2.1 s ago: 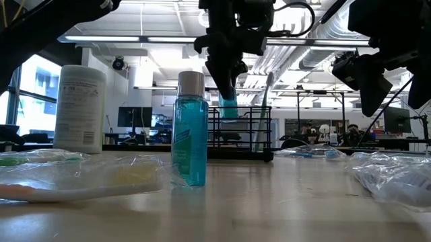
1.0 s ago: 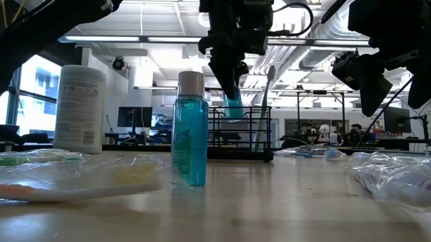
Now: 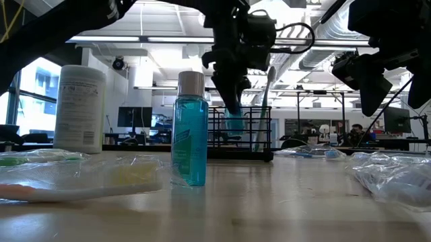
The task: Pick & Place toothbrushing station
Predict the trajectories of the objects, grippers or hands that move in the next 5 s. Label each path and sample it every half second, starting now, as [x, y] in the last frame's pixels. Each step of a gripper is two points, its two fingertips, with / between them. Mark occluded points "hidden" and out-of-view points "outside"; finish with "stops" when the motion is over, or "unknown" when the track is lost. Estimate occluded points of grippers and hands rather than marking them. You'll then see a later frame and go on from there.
small blue mouthwash bottle: [234, 114] [235, 114] [236, 120] [236, 127] [237, 128] [237, 128] [238, 128] [238, 129] [237, 130] stops
robot's left gripper: [235, 115]/[232, 113] [236, 114]/[234, 113] [237, 119]/[235, 118] [237, 128]/[234, 127] [237, 129]/[235, 128] [237, 130]/[234, 129] [236, 136]/[233, 135] stops

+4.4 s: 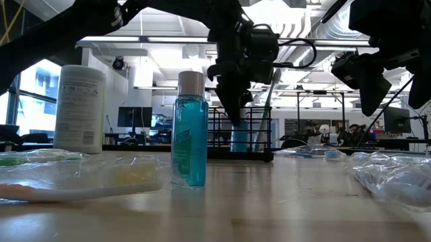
robot's left gripper: [236, 136]/[234, 135] [237, 134]/[234, 132] [236, 134]/[233, 132] [236, 131]/[234, 128] [235, 129]/[233, 127] [236, 128]/[233, 126] stops

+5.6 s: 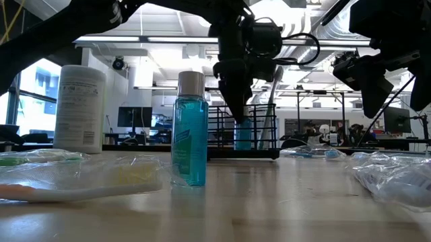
robot's right gripper: [412, 110]/[369, 117] [412, 110]/[369, 117] [412, 110]/[369, 118] [412, 110]/[369, 117] [412, 110]/[369, 117] [412, 110]/[369, 118] [412, 110]/[369, 118] [412, 110]/[369, 118] [341, 109]/[320, 103] [293, 99]/[283, 92] [281, 111]/[273, 104]

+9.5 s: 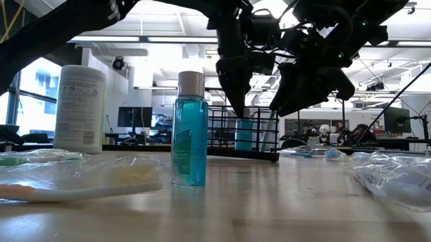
robot's left gripper: [240, 119]/[239, 118] [239, 118]/[238, 118] [239, 118]/[238, 118] [239, 118]/[238, 118] [237, 119]/[236, 117] [236, 119]/[235, 117] [233, 119]/[232, 119] [233, 119]/[233, 119] [234, 111]/[234, 111] stops
robot's right gripper: [281, 119]/[273, 113] [280, 119]/[273, 113] [280, 119]/[273, 113] [280, 119]/[273, 113] [280, 119]/[273, 114] [280, 119]/[273, 113] [280, 119]/[273, 113] [280, 119]/[273, 113] [281, 119]/[273, 114] [278, 116]/[272, 111] [274, 113]/[269, 107]

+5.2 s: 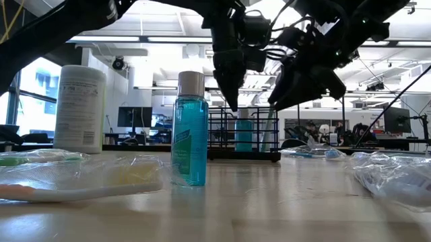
white toothbrush: [32, 159] [32, 159] [32, 159] [32, 159] [32, 159] [32, 159] [32, 159] [32, 159] [32, 159] [54, 134] [99, 77]
robot's left gripper: [234, 111]/[234, 111] [229, 76]/[229, 76] [199, 21]/[199, 21] [115, 37]/[113, 34] [68, 89]/[57, 84] [42, 113]/[30, 113] [19, 133]/[3, 135] outside outside [52, 157]/[52, 157] [124, 71]/[124, 71]
robot's right gripper: [273, 108]/[268, 102] [280, 72]/[273, 69] [342, 13]/[319, 23] outside outside [356, 12]/[326, 28] [361, 14]/[329, 30] [373, 12]/[336, 32] [376, 22]/[337, 41] [392, 3]/[347, 30] outside/[351, 15]

